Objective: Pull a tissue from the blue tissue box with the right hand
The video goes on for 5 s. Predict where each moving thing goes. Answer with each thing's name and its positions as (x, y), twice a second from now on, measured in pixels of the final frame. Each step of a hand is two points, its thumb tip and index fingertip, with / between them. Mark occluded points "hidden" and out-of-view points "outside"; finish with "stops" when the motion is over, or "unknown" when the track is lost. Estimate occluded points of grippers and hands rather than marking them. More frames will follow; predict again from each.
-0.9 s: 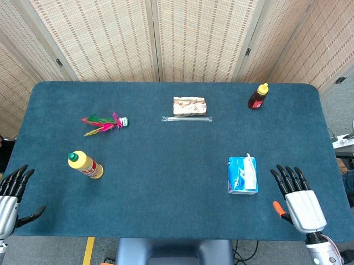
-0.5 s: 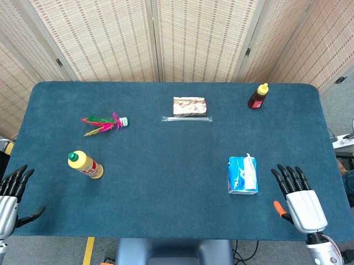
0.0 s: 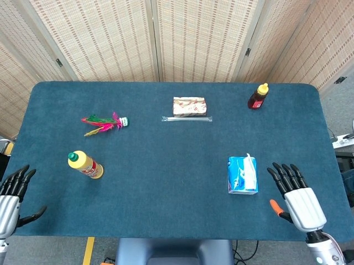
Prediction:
white tissue: (250, 173) (250, 173) (250, 173) (250, 173) (250, 173) (250, 173) (250, 173) (250, 173) (250, 173) (251, 171) (238, 194)
left robot hand: (46, 207)/(35, 170) (47, 207)/(37, 170) (46, 207)/(36, 170) (46, 207)/(36, 170) (46, 207)/(35, 170) (43, 206)/(32, 169) (41, 205)/(28, 169) (39, 206)/(26, 169) (39, 206)/(25, 169) stops
right robot hand: (272, 201)/(268, 169) (262, 190)/(248, 159) (265, 196)/(246, 166) (268, 193)/(249, 164) (261, 191)/(241, 163) (256, 189)/(234, 163) (261, 191)/(238, 165) (261, 187)/(246, 171) (254, 182)/(246, 174) (250, 174)/(247, 169) (257, 198)/(255, 193)

